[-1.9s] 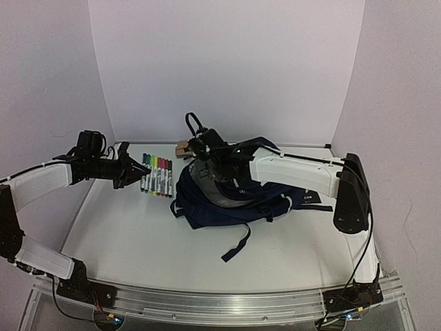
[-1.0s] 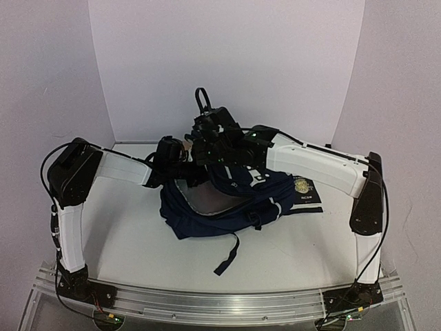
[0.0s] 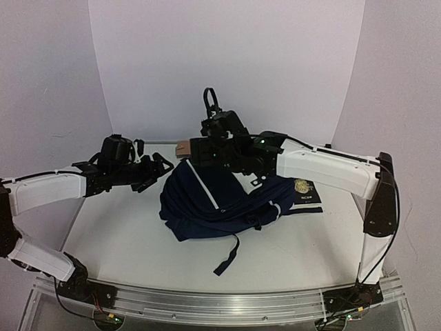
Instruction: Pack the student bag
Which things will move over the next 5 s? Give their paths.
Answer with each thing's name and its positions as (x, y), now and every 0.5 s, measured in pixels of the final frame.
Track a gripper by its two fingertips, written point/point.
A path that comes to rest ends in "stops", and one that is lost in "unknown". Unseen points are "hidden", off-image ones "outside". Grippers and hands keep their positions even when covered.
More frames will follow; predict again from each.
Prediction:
black book with gold moon: (304, 190) (304, 190) (304, 190) (302, 189) (299, 186) (298, 185) (297, 184) (294, 183) (298, 183) (304, 183) (308, 185)
left gripper: (174, 166)/(156, 181) (163, 177)/(145, 191) (165, 178)/(147, 192) (164, 181)/(147, 195) (162, 180)/(144, 195) (161, 181)/(143, 195) (159, 182)/(141, 195) (156, 181)/(139, 194) stops
right gripper: (192, 163)/(209, 165) (275, 156)/(294, 161) (305, 188)/(320, 195) (308, 189)/(316, 195) (307, 187)/(313, 194) (301, 184)/(313, 191) (293, 187)/(306, 193) (292, 187)/(302, 192) (300, 186)/(309, 191) (309, 185)/(316, 191) (303, 179)/(318, 185)

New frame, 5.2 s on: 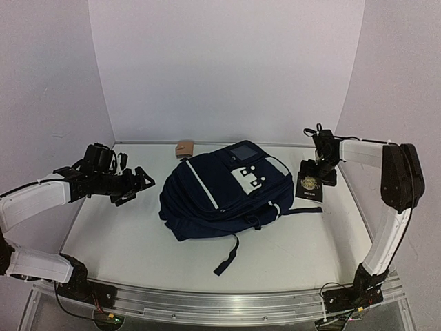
right gripper: (300, 177)/(319, 183) (295, 186)/(318, 193) (297, 186)/(318, 192) (299, 184)/(317, 190) (301, 184)/(318, 190) (304, 190)/(320, 195) (304, 185)/(327, 190) (299, 189)/(321, 195) (298, 189)/(319, 194) (302, 189)/(316, 194) (306, 190)/(313, 194)

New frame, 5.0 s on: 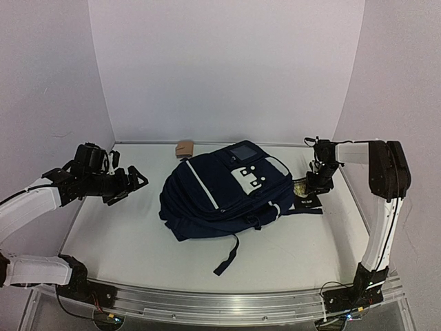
black book with gold moon: (303, 192) (302, 191) (310, 157) (277, 143) (233, 141) (204, 151) (160, 157) (138, 165) (138, 169) (145, 171) (168, 177)
left gripper: (148, 182)/(128, 194) (148, 182)/(128, 194) (161, 164)/(143, 176) (193, 152)/(178, 163) (219, 145)/(208, 155) (196, 148)/(192, 153) (155, 153)/(154, 155) (133, 162)/(132, 164) (133, 166)/(132, 168) (139, 167)/(137, 170) (161, 172)/(160, 174)
right gripper: (306, 190)/(313, 194) (308, 188)/(311, 191) (317, 153)/(319, 156) (287, 138)/(288, 141) (248, 136)/(251, 140) (232, 143)/(246, 150) (205, 185)/(220, 188) (191, 212)/(203, 209) (190, 213)/(199, 211) (193, 195)/(199, 194) (196, 170)/(200, 170)

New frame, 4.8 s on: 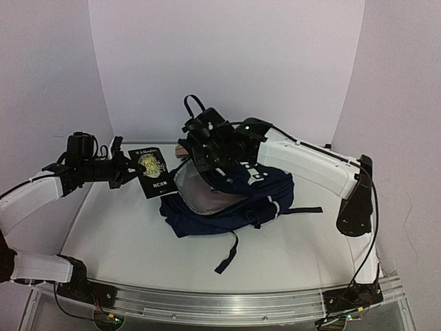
navy backpack: (227, 188) (220, 190) (220, 190) (218, 192) (203, 199) (185, 206) (187, 206) (199, 204) (221, 195) (222, 195) (225, 197)
black book with gold moon: (152, 172) (189, 179) (206, 175) (205, 182) (185, 192) (165, 200) (167, 200) (172, 200) hidden hidden hidden
left gripper: (145, 168)/(144, 170) (181, 175)/(180, 177) (200, 172)/(196, 176) (195, 175)/(185, 187) (168, 180)/(155, 192) (147, 187)/(131, 198) (148, 192)/(132, 201) (156, 196)/(139, 204) (167, 177)/(152, 186) (183, 178)/(171, 189) (191, 190)/(180, 199)
right gripper: (199, 170)/(203, 170) (194, 171)/(197, 171) (195, 173)/(199, 173) (198, 169)/(207, 170) (215, 166)/(236, 168) (238, 175)/(258, 179) (241, 183)/(246, 187) (249, 168)/(252, 170) (260, 158)/(265, 160) (260, 166)/(274, 173) (258, 178)/(266, 182)

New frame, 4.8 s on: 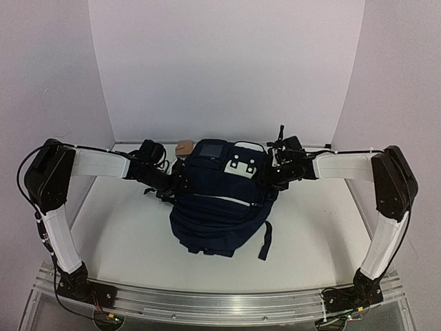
navy backpack: (223, 196) (228, 199) (231, 200) (230, 200) (229, 200) (229, 200) (229, 200) (229, 200) (231, 199) (234, 198) (235, 198)
left gripper: (192, 190)/(181, 200) (190, 190)/(177, 199) (185, 190)/(174, 198) (182, 194)/(174, 200) (181, 196)/(176, 201) (179, 198)/(175, 202) (179, 197)/(176, 202) (178, 198)/(176, 202) (184, 197)/(181, 202) (192, 196)/(188, 201) (197, 198)/(195, 203)
right gripper: (258, 180)/(265, 185) (260, 173)/(268, 176) (271, 182)/(280, 190) (274, 196)/(281, 204) (271, 199)/(275, 204) (269, 200)/(272, 205) (264, 202)/(268, 206) (265, 202)/(267, 205) (271, 195)/(273, 197) (280, 182)/(282, 185) (280, 180)/(283, 183)

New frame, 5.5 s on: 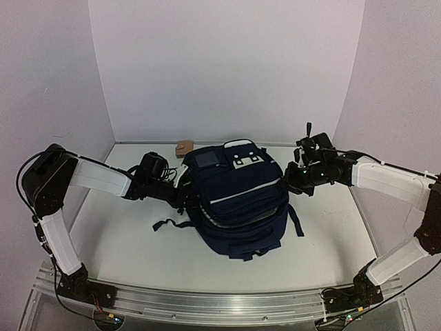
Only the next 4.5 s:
navy backpack: (236, 198) (236, 198) (236, 197) (240, 194) (245, 191) (247, 190) stops
left gripper: (199, 201)/(197, 204) (199, 200)/(197, 202) (199, 199)/(197, 201) (204, 198)/(203, 200) (210, 197)/(209, 200) (215, 198)/(213, 201) (216, 201)/(215, 203) (232, 214)/(231, 216) (243, 221)/(240, 224) (235, 208)/(229, 213)
right gripper: (281, 179)/(283, 182) (281, 179)/(283, 182) (282, 179)/(284, 182) (285, 177)/(287, 180) (288, 175)/(291, 178) (290, 174)/(292, 177) (290, 174)/(292, 177) (291, 176)/(293, 179) (292, 173)/(298, 179) (273, 184)/(279, 193)

